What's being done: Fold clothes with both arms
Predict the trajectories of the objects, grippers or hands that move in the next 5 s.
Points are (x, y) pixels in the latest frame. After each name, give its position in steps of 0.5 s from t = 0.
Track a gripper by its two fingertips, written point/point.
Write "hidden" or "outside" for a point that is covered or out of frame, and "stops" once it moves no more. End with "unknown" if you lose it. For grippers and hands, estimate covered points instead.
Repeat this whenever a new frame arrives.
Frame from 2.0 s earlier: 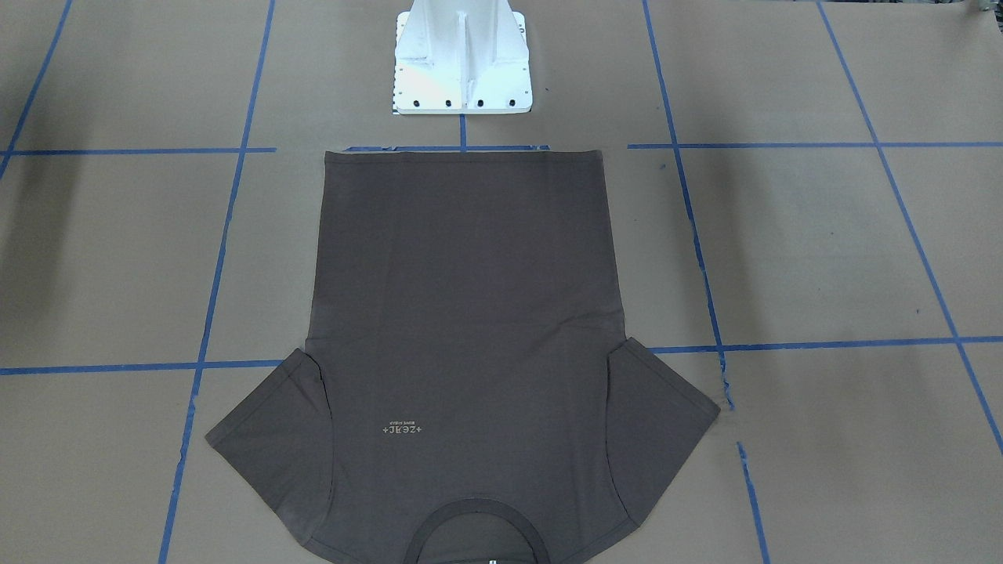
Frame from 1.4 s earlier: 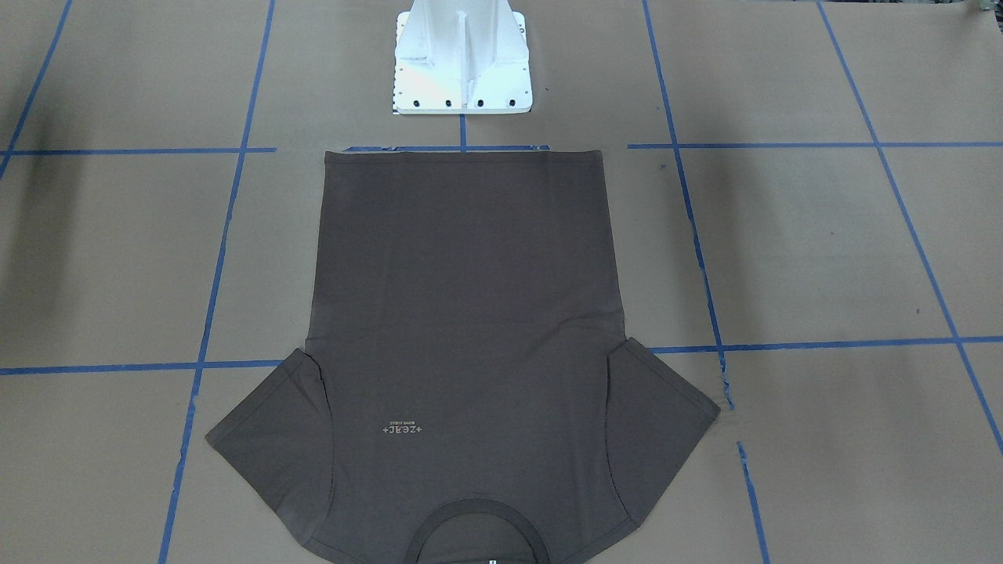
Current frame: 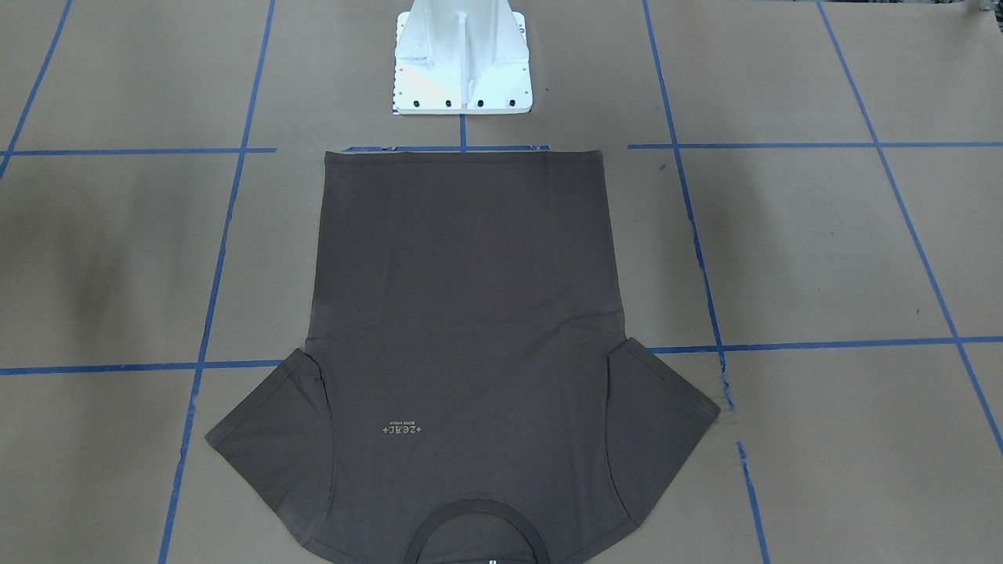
robot's right gripper: outside (182, 418)/(123, 423) (224, 432)/(180, 435) (239, 438)/(200, 440) (243, 435)/(205, 437) (242, 436)/(204, 438) (239, 436)/(205, 438) (223, 440)/(219, 440) (252, 447)/(250, 447) (355, 433)/(354, 432) (388, 433)/(379, 431)

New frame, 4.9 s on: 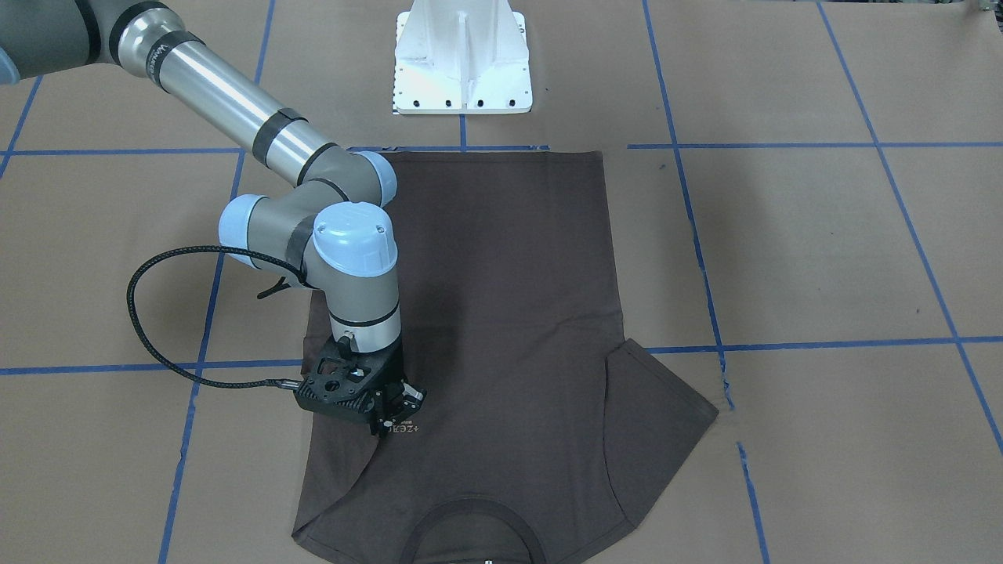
robot's left gripper: outside outside outside/(967, 340) (859, 398)/(797, 382) (760, 418)/(715, 416) (738, 416)/(698, 416) (729, 417)/(692, 416) (724, 417)/(692, 416) (722, 415)/(690, 415) (708, 415)/(696, 415) (671, 420)/(670, 420)
robot's right gripper: (385, 433)/(380, 432) (398, 445)/(344, 440) (250, 450)/(170, 456) (48, 427)/outside (26, 413)/outside stops

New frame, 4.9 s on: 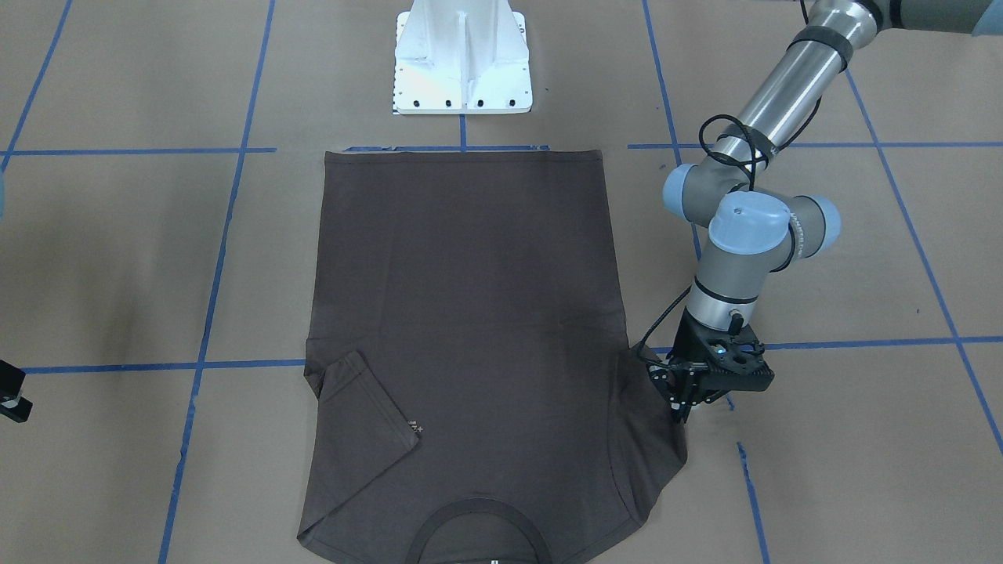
robot's left gripper: (679, 419)/(677, 419) (619, 418)/(618, 418) (594, 424)/(591, 425) (609, 392)/(555, 386) (623, 311)/(566, 296) (617, 216)/(569, 204) (597, 175)/(571, 172) (603, 168)/(578, 166) (608, 165)/(584, 164) (600, 161)/(582, 160) (588, 158)/(588, 158)
robot's right gripper: (27, 416)/outside (28, 416)/outside (36, 415)/outside (89, 392)/(8, 408) (265, 263)/(203, 270) (338, 172)/(288, 174) (339, 144)/(290, 146) stops

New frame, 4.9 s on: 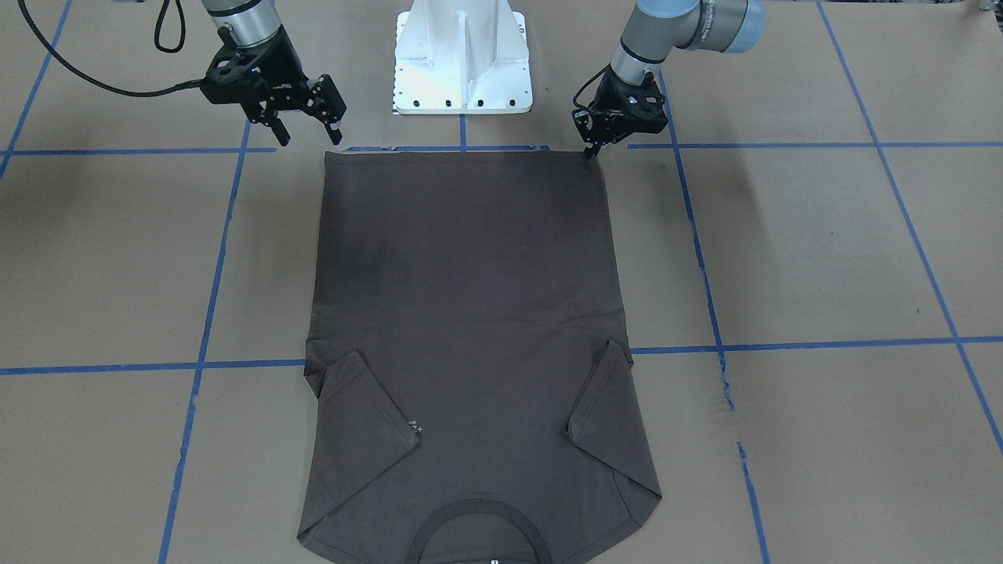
dark brown T-shirt: (472, 370) (472, 370) (472, 370) (472, 370) (472, 370) (472, 370) (470, 357) (467, 333) (470, 322) (474, 312) (477, 306)
robot's left gripper: (589, 158)/(588, 158) (585, 156)/(585, 156) (581, 153)/(580, 153) (578, 152)/(577, 152) (576, 148)/(576, 148) (576, 148)/(576, 148) (575, 147)/(575, 146) (570, 104)/(570, 104) (570, 11)/(569, 10) (609, 84)/(608, 84) (633, 193)/(631, 193)
robot's right gripper: (337, 144)/(289, 145) (338, 146)/(305, 144) (342, 147)/(313, 142) (349, 155)/(323, 149) (346, 159)/(321, 154) (341, 160)/(325, 156) (333, 160)/(332, 160) (321, 122)/(320, 122) (297, 39)/(296, 39) (297, 94)/(296, 94) (299, 220)/(298, 220)

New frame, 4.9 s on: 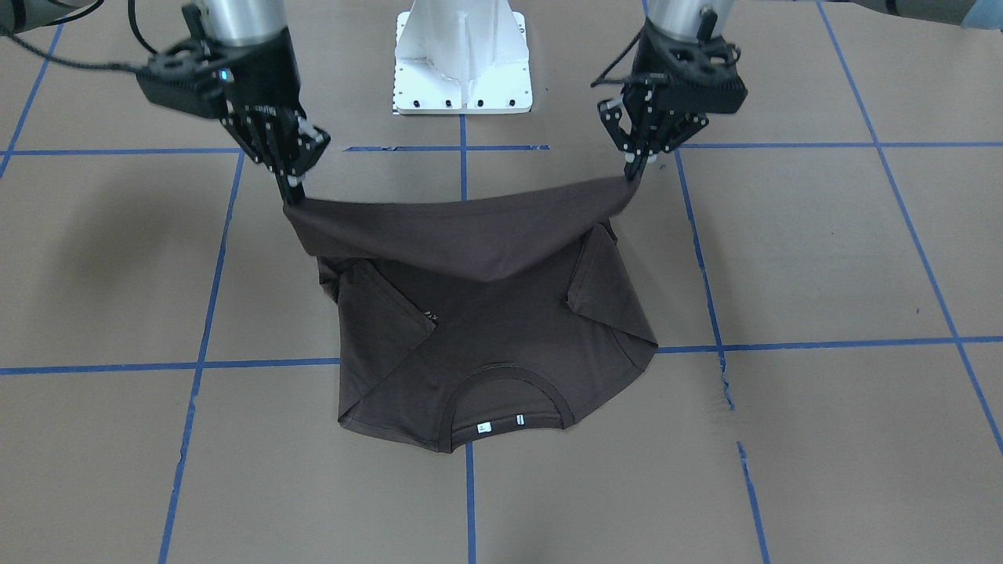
dark brown T-shirt: (476, 304) (479, 315) (482, 325) stops
robot's left gripper: (632, 176)/(630, 176) (635, 281)/(634, 281) (644, 338)/(643, 338) (653, 353)/(651, 353) (669, 337)/(629, 334) (650, 253)/(597, 244) (617, 224)/(585, 223) (615, 218)/(593, 218) (608, 214)/(590, 214) (599, 214)/(599, 214) (615, 226)/(613, 226)
robot's right gripper: (296, 198)/(295, 198) (335, 328)/(334, 327) (326, 391)/(325, 391) (317, 402)/(316, 401) (338, 403)/(305, 394) (356, 392)/(294, 380) (356, 387)/(294, 376) (355, 383)/(292, 372) stops

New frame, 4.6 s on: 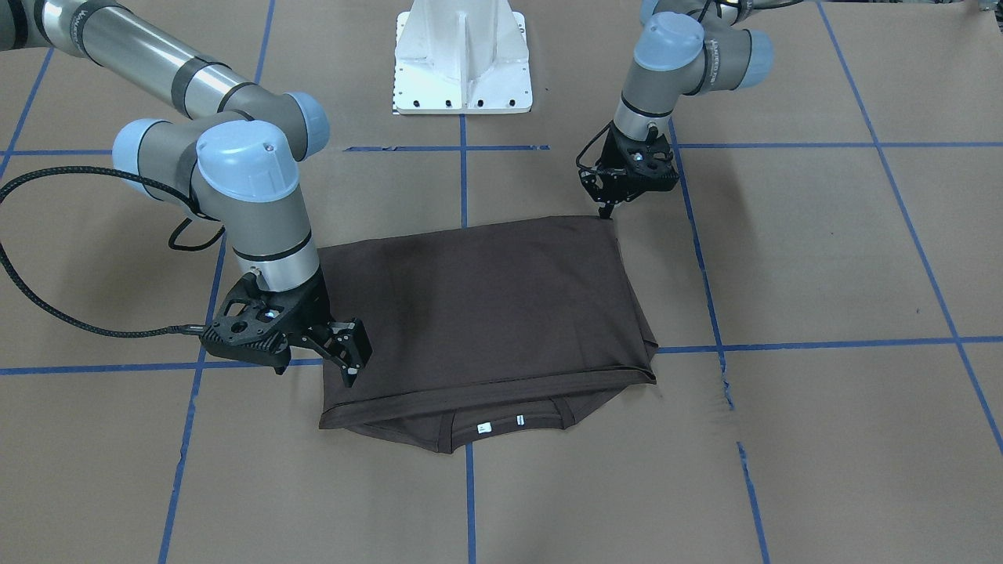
dark brown T-shirt: (483, 327) (483, 328) (483, 329) (483, 329) (483, 329) (483, 329) (511, 342) (562, 369) (605, 411) stops
robot's left gripper: (604, 218)/(603, 218) (620, 226)/(608, 225) (630, 226)/(598, 224) (620, 227)/(598, 226) (614, 227)/(602, 226) (609, 226)/(608, 226) (636, 245)/(635, 245) (740, 361)/(739, 361) (774, 492)/(773, 492) (818, 499)/(775, 492) (838, 480)/(765, 464)
robot's right gripper: (350, 382)/(287, 371) (348, 382)/(286, 371) (346, 382)/(284, 371) (345, 382)/(283, 371) (344, 382)/(282, 370) (343, 382)/(281, 370) (343, 382)/(281, 370) (343, 382)/(282, 370) (351, 377)/(289, 366) (398, 379)/(337, 367) (490, 391)/(436, 381)

